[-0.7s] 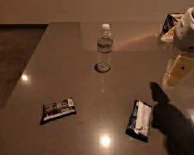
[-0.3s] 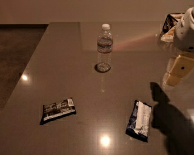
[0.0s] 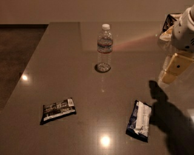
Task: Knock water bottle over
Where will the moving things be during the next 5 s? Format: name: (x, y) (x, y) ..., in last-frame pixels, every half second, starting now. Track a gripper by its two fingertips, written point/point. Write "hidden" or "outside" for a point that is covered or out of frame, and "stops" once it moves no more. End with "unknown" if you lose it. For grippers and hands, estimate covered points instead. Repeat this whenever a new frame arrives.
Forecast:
clear plastic water bottle: (105, 48) (105, 48) (105, 48) (105, 48) (105, 48) (105, 48) (103, 47) (106, 46) (116, 46) (125, 47) (129, 54)
robot gripper: (161, 86)/(162, 72) (149, 80)/(149, 66) (135, 74)/(136, 62) (120, 70)/(122, 58) (109, 64)/(111, 53) (101, 58)/(104, 47) (97, 53)/(100, 45) (99, 49)/(101, 44) (109, 49)/(110, 44) (118, 51)/(118, 45) (122, 60)/(122, 53)

